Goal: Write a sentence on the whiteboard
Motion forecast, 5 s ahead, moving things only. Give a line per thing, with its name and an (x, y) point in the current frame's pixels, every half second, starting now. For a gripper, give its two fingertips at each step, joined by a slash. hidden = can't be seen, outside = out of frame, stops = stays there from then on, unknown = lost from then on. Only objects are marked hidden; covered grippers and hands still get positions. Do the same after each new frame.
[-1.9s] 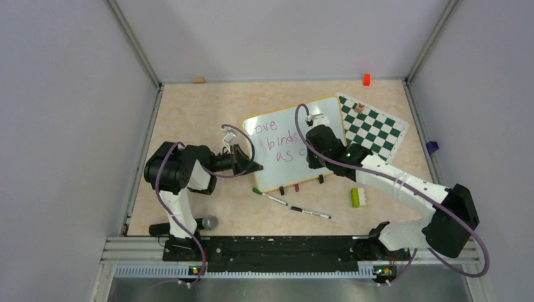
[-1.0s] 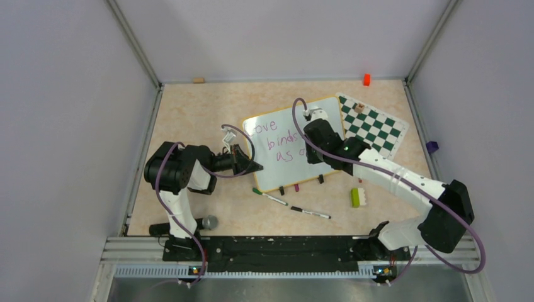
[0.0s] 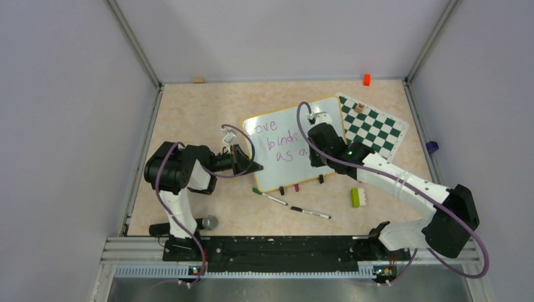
robot's left gripper: (263, 167)/(263, 167) (263, 167)/(263, 167) (263, 167)/(263, 167) (263, 167)/(263, 167) (263, 167)/(263, 167) (263, 167)/(263, 167) (263, 167)/(263, 167) (263, 167)/(263, 167) (263, 167)/(263, 167) (263, 171)/(263, 179) (249, 162)/(254, 174)
robot's right gripper: (312, 156)/(314, 155) (314, 147)/(316, 147) (313, 143)/(315, 143) (315, 152)/(317, 152) (317, 157)/(319, 156) (317, 140)/(319, 140) (318, 140)/(320, 140) (322, 156)/(323, 155) (324, 153)/(325, 153) (326, 151)/(328, 151) (329, 144)/(330, 144)

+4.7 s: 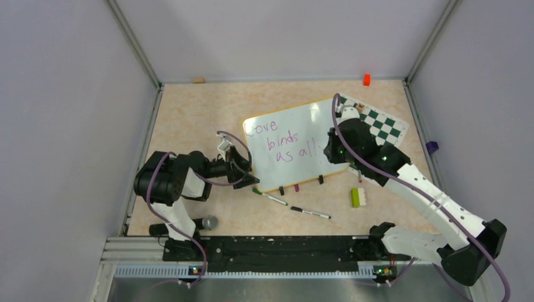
white marker with magenta ink: (328, 149) (329, 148) (330, 146) (331, 145) (335, 146) (338, 150) (340, 152) (344, 153) (349, 154) (354, 154) (355, 154)
robot's left gripper: (258, 168)/(259, 179) (237, 155)/(248, 166) (220, 159)/(228, 162) (204, 161)/(225, 165) (197, 171)/(212, 163) (225, 187)/(236, 184) (232, 195)/(243, 192) (263, 191)/(276, 192) (291, 192)/(303, 193) (292, 190)/(303, 190) (288, 186)/(296, 185)
robot's right gripper: (327, 150)/(329, 150) (329, 143)/(331, 143) (329, 144)/(331, 143) (330, 143)/(332, 143) (333, 145)/(335, 144) (338, 150)/(340, 150) (338, 151)/(340, 151) (342, 151)/(343, 151) (351, 151)/(352, 151) stops

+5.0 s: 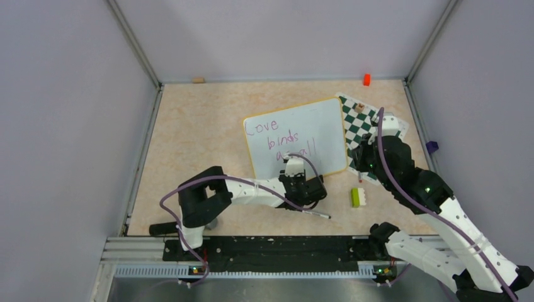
white marker with magenta ink: (355, 154) (355, 154) (355, 154) (355, 154) (355, 154) (353, 154) (334, 163) (310, 166) (302, 164) (300, 161) (299, 159)
magenta marker cap: hidden hidden hidden hidden hidden hidden (279, 165) (274, 149) (277, 146) stops
robot's left gripper: (288, 186)/(297, 185) (290, 184)/(296, 183) (288, 177)/(293, 176) (288, 178)/(293, 178) (289, 181)/(294, 181) (288, 183)/(288, 183) (277, 159)/(277, 159) (269, 142)/(269, 142) (272, 140)/(272, 140) stops
robot's right gripper: (354, 150)/(356, 150) (355, 150)/(356, 150) (355, 150)/(356, 150) (354, 150)/(356, 150) (355, 150)/(356, 150) (353, 151)/(354, 151) (334, 160)/(335, 160) (309, 163)/(309, 162) (301, 162)/(302, 161) (299, 159)/(299, 158) (298, 157)/(299, 156)

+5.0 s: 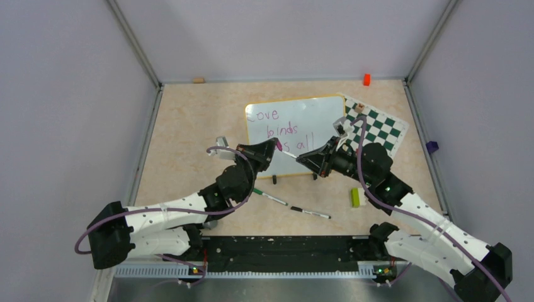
white marker with magenta ink: (299, 159) (298, 159) (301, 150) (304, 142) (310, 132) (318, 135) (323, 145) (320, 158) (318, 168) stops
magenta marker cap: (279, 146) (279, 146) (284, 137) (290, 128) (298, 117) (307, 122) (314, 135) (308, 149) (304, 160) stops
robot's left gripper: (274, 139)/(274, 139) (274, 139)/(274, 139) (276, 136)/(276, 136) (284, 125)/(284, 125) (295, 115)/(295, 115) (304, 120)/(304, 120) (312, 154)/(318, 147) (292, 158)/(301, 151) (302, 161)/(304, 159) stops
robot's right gripper: (298, 157)/(299, 156) (298, 156)/(299, 155) (298, 151)/(299, 150) (302, 137)/(303, 136) (307, 127)/(308, 126) (313, 130)/(314, 130) (323, 142)/(325, 142) (318, 158)/(319, 157) (314, 164)/(315, 164) stops

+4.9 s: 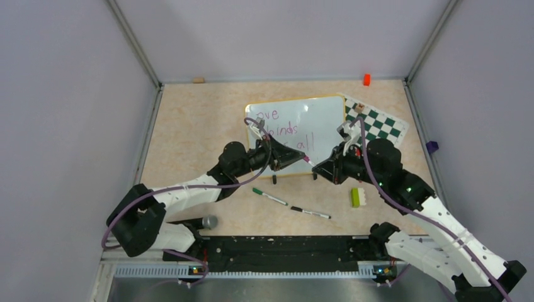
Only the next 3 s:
white marker with magenta ink: (317, 169) hidden hidden (352, 177) stops
magenta marker cap: (305, 158) hidden hidden hidden (355, 164) stops
robot's left gripper: (304, 156)/(304, 155) (254, 161)/(267, 156) (223, 167)/(243, 163) (212, 170)/(233, 165) (199, 165)/(223, 162) (186, 162)/(208, 158) (181, 150)/(203, 145)
robot's right gripper: (314, 166)/(315, 166) (349, 152)/(351, 152) (357, 159)/(359, 160) (350, 156)/(365, 162) (358, 150)/(383, 158) (363, 155)/(387, 162) (367, 145)/(387, 150)

